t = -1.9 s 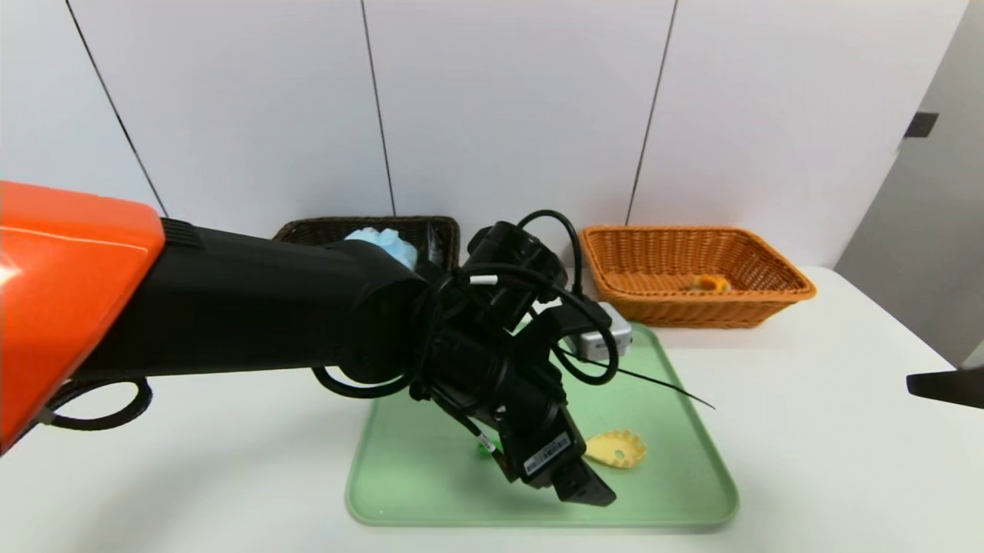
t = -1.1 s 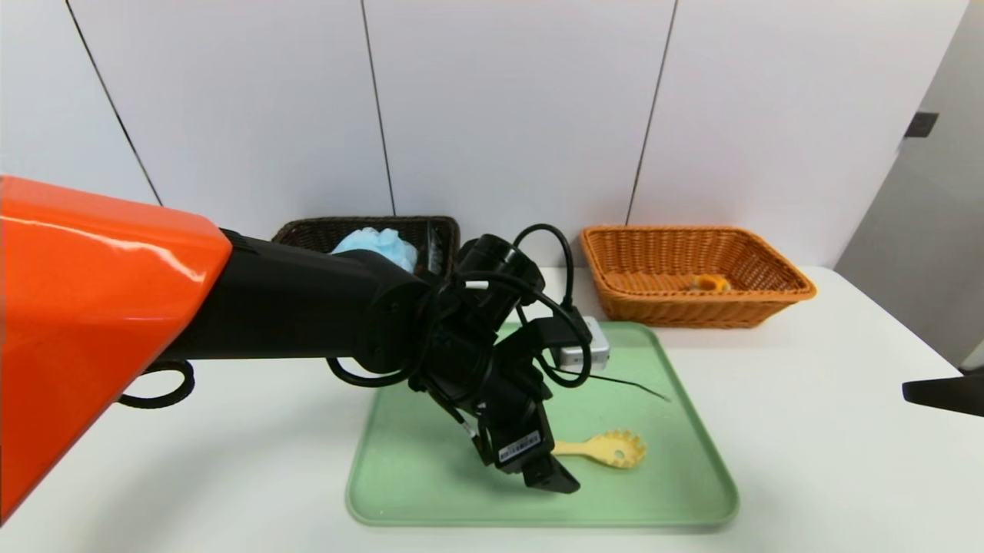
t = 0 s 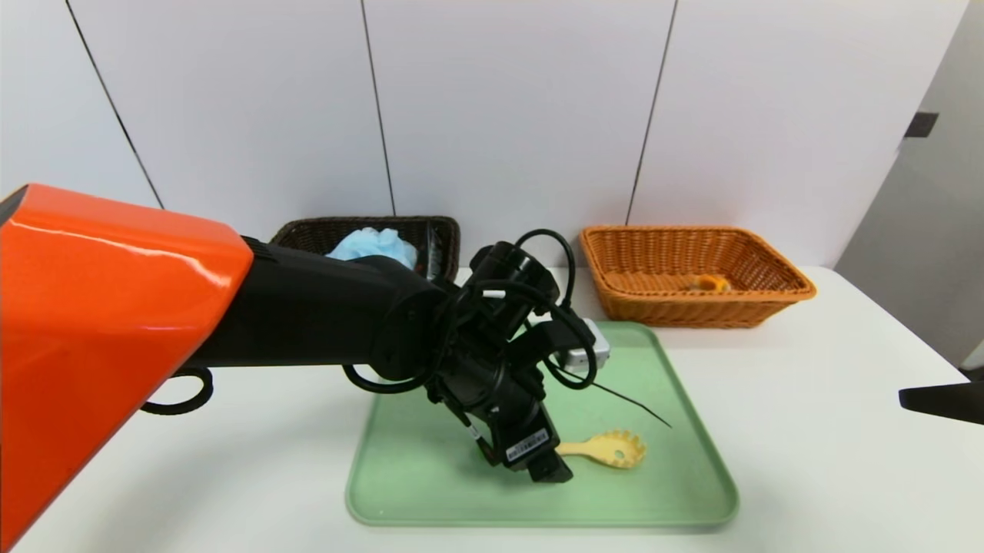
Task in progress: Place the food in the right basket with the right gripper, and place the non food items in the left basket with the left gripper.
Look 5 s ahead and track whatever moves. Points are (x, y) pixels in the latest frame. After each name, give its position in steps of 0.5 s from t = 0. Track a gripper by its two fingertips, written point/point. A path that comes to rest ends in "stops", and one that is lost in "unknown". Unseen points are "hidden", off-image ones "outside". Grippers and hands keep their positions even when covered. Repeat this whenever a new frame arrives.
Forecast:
yellow pasta spoon with green handle: (563, 449) (563, 449) (563, 449) (563, 449) (563, 449) (557, 442) (549, 432) (539, 349) (425, 236) (378, 211) (342, 200)
left gripper: (567, 476)/(541, 435) (573, 485)/(543, 435) (578, 493)/(545, 435) (580, 496)/(546, 435) (574, 483)/(550, 441) (565, 461)/(550, 439) (556, 439)/(548, 427) (544, 352)/(536, 341) (434, 239)/(425, 229) (386, 214)/(378, 205) (350, 203)/(342, 195)
right gripper: (899, 398)/(912, 399) (901, 400)/(914, 401) (903, 402)/(916, 403) (903, 404)/(915, 406) (903, 406)/(915, 407) (904, 405)/(916, 407) (905, 404)/(918, 406) (907, 404)/(919, 406) (907, 404)/(919, 406) (906, 416)/(918, 417) (904, 430)/(917, 431)

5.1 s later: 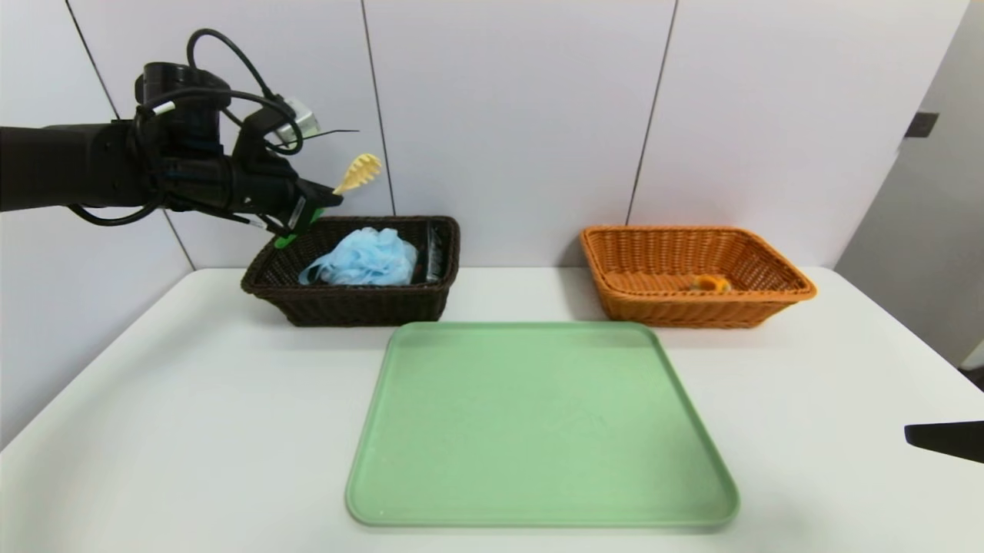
yellow pasta spoon with green handle: (332, 197) (329, 240) (332, 258) stops
left gripper: (340, 200)/(332, 192) (339, 230)/(312, 217) (334, 237)/(314, 207) (262, 282)/(241, 262) (191, 327)/(168, 317) (121, 376)/(97, 376) (72, 487)/(46, 493) outside outside outside outside

